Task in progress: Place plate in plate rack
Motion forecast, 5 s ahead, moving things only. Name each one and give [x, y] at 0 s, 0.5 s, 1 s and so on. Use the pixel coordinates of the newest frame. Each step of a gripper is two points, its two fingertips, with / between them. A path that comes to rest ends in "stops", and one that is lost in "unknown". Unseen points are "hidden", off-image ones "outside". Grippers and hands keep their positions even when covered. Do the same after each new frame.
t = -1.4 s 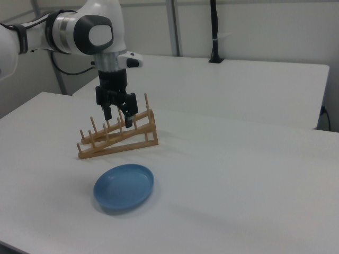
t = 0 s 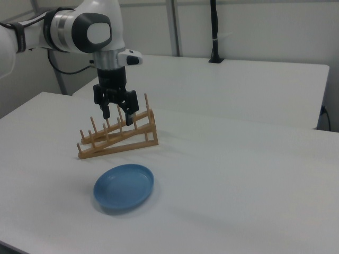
blue plate: [124, 187] [124, 187] [124, 187] [124, 187] [124, 187] [124, 184] [124, 180] [124, 156] [129, 116] [141, 82] [149, 73]
gripper: [129, 124]/[109, 119] [137, 124]/[116, 119] [145, 138]/[121, 134] [158, 166]/[133, 162] [160, 180]/[141, 178] [154, 185]/[146, 184] [152, 184]/[148, 183] [151, 155]/[150, 155] [149, 108]/[147, 108] [158, 69]/[156, 70] [156, 61]/[155, 62]

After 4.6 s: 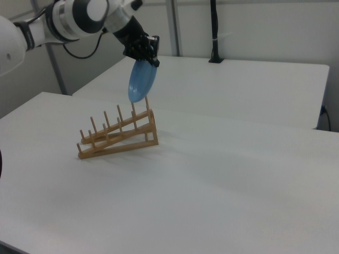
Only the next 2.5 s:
blue plate: [142, 77] [149, 73] [145, 88] [141, 102] stops
gripper: [158, 65]/[157, 65] [156, 62]/[155, 63] [148, 77]/[147, 78] [146, 90]/[145, 91] [149, 88]/[137, 95] [127, 96]/[111, 95]

